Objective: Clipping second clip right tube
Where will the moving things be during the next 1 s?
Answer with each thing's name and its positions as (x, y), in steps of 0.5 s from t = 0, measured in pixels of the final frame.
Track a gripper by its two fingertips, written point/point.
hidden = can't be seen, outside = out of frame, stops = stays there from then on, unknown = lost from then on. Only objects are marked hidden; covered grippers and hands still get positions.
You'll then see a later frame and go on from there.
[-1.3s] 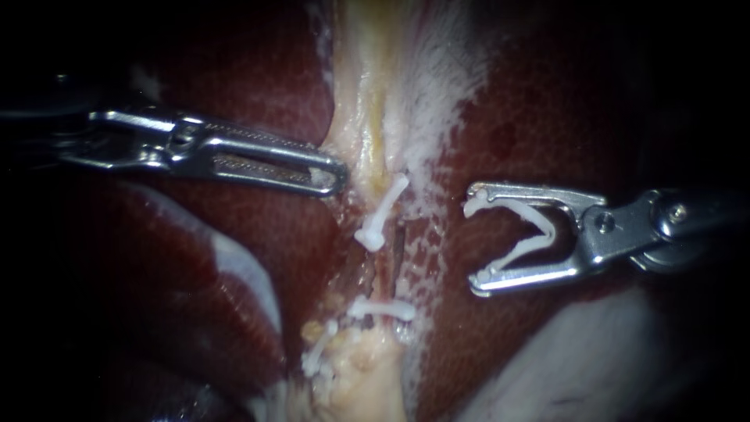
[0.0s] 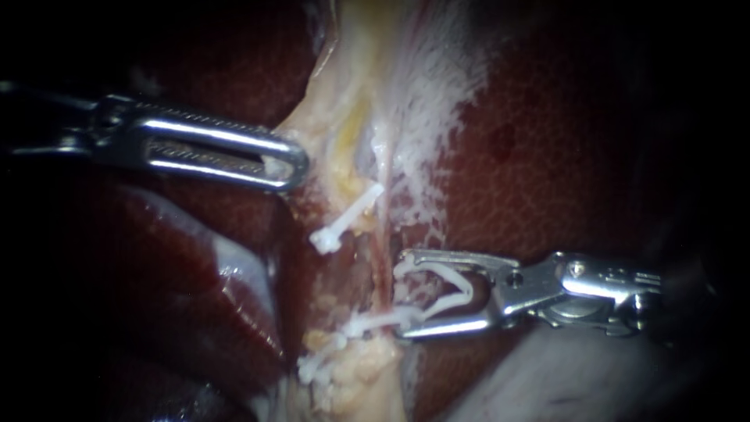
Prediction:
white surgical clip: (435, 288) (405, 309) (382, 309)
right gripper: (400, 257)/(397, 334) (370, 278)/(370, 352) (346, 280)/(346, 353)

